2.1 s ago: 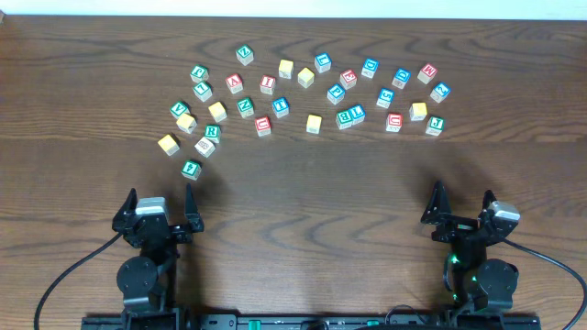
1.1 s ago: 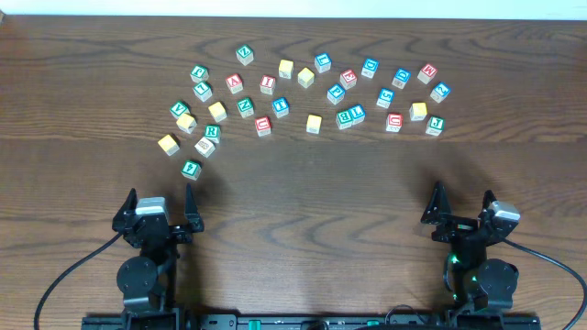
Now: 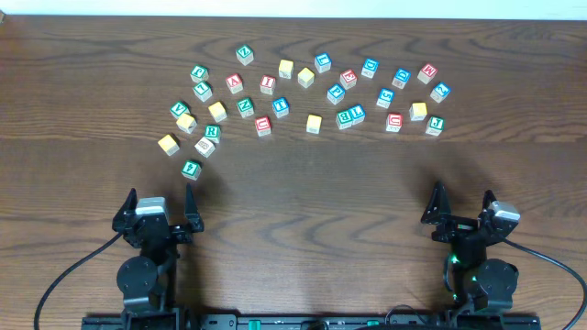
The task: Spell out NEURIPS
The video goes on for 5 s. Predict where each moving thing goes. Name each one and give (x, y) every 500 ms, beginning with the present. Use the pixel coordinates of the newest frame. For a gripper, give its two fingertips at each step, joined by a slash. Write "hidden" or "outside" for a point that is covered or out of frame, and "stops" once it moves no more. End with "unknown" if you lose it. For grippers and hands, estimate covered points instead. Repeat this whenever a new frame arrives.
robot's left gripper: (137, 191)/(187, 186) (137, 191)/(187, 186) (137, 191)/(187, 186) (137, 191)/(187, 186) (137, 191)/(187, 186) (137, 191)/(187, 186) (138, 192)/(187, 187) (140, 194)/(189, 188) (139, 184)/(188, 179) (135, 176)/(186, 171) (129, 147)/(182, 144)
robot's right gripper: (439, 182)/(484, 191) (439, 182)/(484, 191) (439, 182)/(484, 191) (439, 182)/(484, 191) (439, 182)/(484, 191) (438, 182)/(483, 190) (434, 181)/(480, 186) (430, 181)/(478, 183) (428, 175)/(476, 177) (427, 167)/(478, 166) (428, 138)/(480, 136)

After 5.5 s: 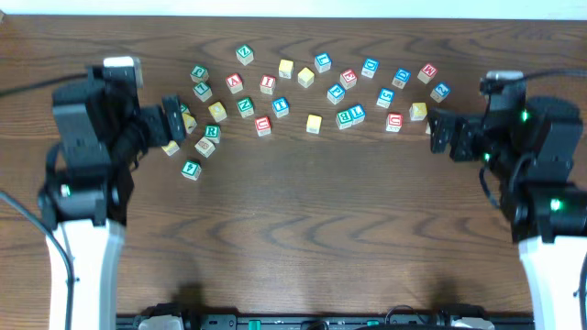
robot's left gripper: (121, 99)/(176, 97) (126, 71)/(178, 69) (135, 92)/(185, 90) (140, 116)/(187, 102) (141, 125)/(188, 110) (140, 123)/(187, 108) (179, 77)/(217, 69) (222, 78)/(250, 74) (229, 94)/(255, 88) (233, 101)/(254, 94) (237, 104)/(252, 98)
robot's right gripper: (429, 109)/(481, 106) (414, 98)/(461, 96) (410, 105)/(455, 104) (407, 111)/(450, 112) (403, 112)/(447, 113) (392, 106)/(435, 109) (401, 94)/(447, 98) (404, 101)/(450, 104) stops

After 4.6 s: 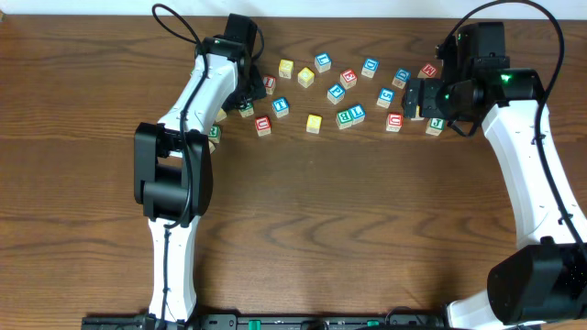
green N letter block: (246, 107) (247, 108) (248, 109) (242, 105) (259, 133) (279, 156) (290, 167) (291, 167) (292, 167) hidden hidden
robot's left gripper: (234, 101)/(254, 94) (238, 104)/(252, 99) (240, 104)/(249, 101) (236, 102)/(246, 99) (249, 127)/(260, 125) (273, 157)/(284, 156) (284, 163)/(295, 162) (279, 160)/(303, 160) (279, 144)/(302, 161) (282, 150)/(293, 175) (288, 159)/(294, 177)

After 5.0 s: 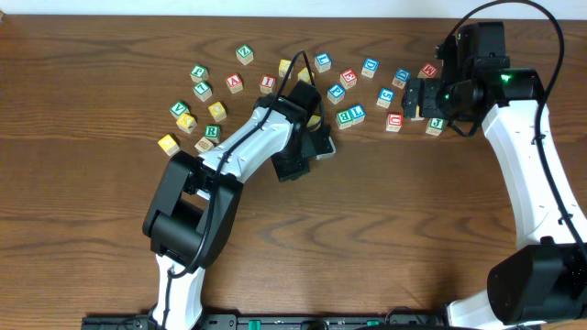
robot's left gripper: (288, 159)/(294, 177) (289, 162)/(293, 174) (288, 160)/(298, 169) (289, 159)/(303, 160) (281, 153)/(302, 157) (275, 163)/(297, 164) (278, 159)/(299, 160) (280, 153)/(302, 157) (279, 145)/(301, 150) (278, 153)/(300, 159) (281, 158)/(301, 163)

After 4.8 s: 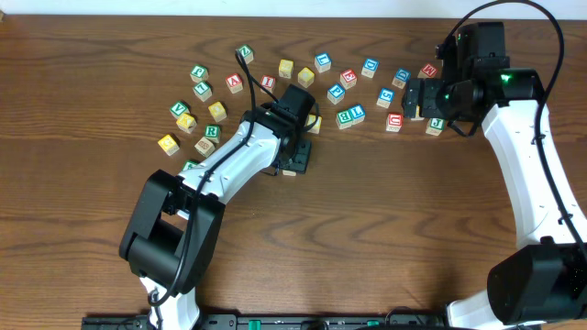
robot's left gripper: (280, 156)/(301, 162) (283, 162)/(298, 166) (284, 159)/(294, 162) (282, 158)/(292, 160) (279, 158)/(294, 160) (276, 146)/(300, 149) (220, 123)/(247, 125) (193, 126)/(223, 128) (190, 123)/(227, 126) (190, 115)/(228, 118) (198, 91)/(234, 93)
robot's right gripper: (404, 101)/(450, 104) (404, 101)/(450, 104) (404, 101)/(450, 104) (404, 101)/(450, 104) (404, 101)/(450, 104) (404, 101)/(450, 104) (404, 101)/(450, 104) (403, 99)/(450, 103) (403, 95)/(449, 99) (402, 87)/(448, 91) (398, 66)/(443, 71)

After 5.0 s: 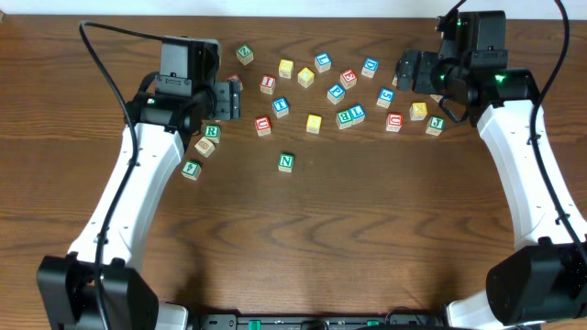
red E letter block: (348, 79) (348, 79) (348, 79) (348, 79) (348, 79) (348, 79) hidden hidden (361, 78) (348, 114) (334, 149)
robot's left gripper: (198, 91)/(234, 93) (199, 89)/(237, 91) (178, 104)/(216, 102) (177, 109)/(215, 106) stops
robot's right gripper: (398, 66)/(443, 71) (382, 67)/(424, 72) (361, 39)/(397, 46) (335, 44)/(367, 49) (333, 70)/(358, 65) (336, 78)/(355, 72) (341, 77)/(352, 74) (344, 73)/(353, 70) (352, 78)/(360, 76) (339, 127)/(346, 124) (325, 160)/(331, 155)

